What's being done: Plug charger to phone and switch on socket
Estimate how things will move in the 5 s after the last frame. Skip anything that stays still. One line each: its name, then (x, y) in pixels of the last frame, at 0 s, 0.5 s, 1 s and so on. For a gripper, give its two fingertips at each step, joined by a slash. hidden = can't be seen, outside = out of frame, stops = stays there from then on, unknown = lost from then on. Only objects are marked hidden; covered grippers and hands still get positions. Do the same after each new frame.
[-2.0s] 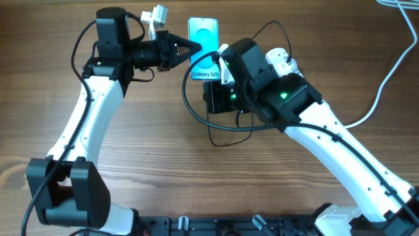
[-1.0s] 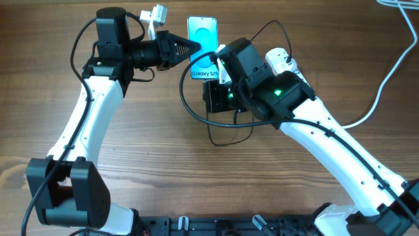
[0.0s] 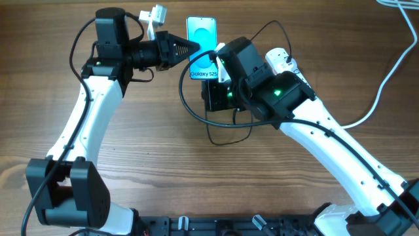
Galaxy S25 phone with blue screen: (202, 48) (198, 51) (201, 73) (213, 96) (212, 98) stops
black charging cable: (243, 88) (241, 89) (243, 95) (251, 100) stops
robot's left gripper: (198, 48)/(198, 48) (198, 52)/(198, 52) (197, 72)/(197, 72) (210, 95)/(210, 95) (187, 105)/(205, 97) (144, 71)/(173, 61) stops
robot's right gripper: (204, 94)/(205, 94) (200, 76)/(210, 74) (259, 62)/(287, 69) (277, 74)/(308, 82) (287, 70)/(321, 79) (311, 62)/(338, 75) (302, 67)/(328, 78) (298, 70)/(324, 81) (298, 71)/(323, 82) (303, 70)/(330, 86) (303, 119)/(336, 134)

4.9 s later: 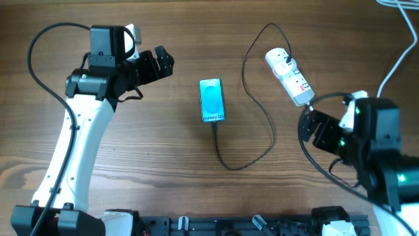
robot's left gripper: (143, 71)/(172, 61) (143, 71)/(172, 61) (143, 72)/(172, 61) (143, 72)/(172, 61) (143, 72)/(172, 61) (143, 72)/(172, 61) (143, 72)/(172, 61) (143, 72)/(172, 61) (136, 66)/(167, 57) (121, 98)/(157, 98) (113, 126)/(148, 128)
robot's right gripper: (302, 119)/(335, 132) (293, 106)/(326, 111) (294, 124)/(329, 116) (304, 121)/(340, 118) stops

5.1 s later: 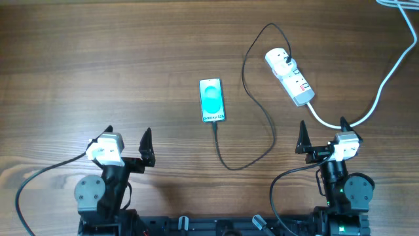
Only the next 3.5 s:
robot's left gripper: (113, 127)/(148, 129) (110, 123)/(144, 123) (105, 127)/(140, 124) stops

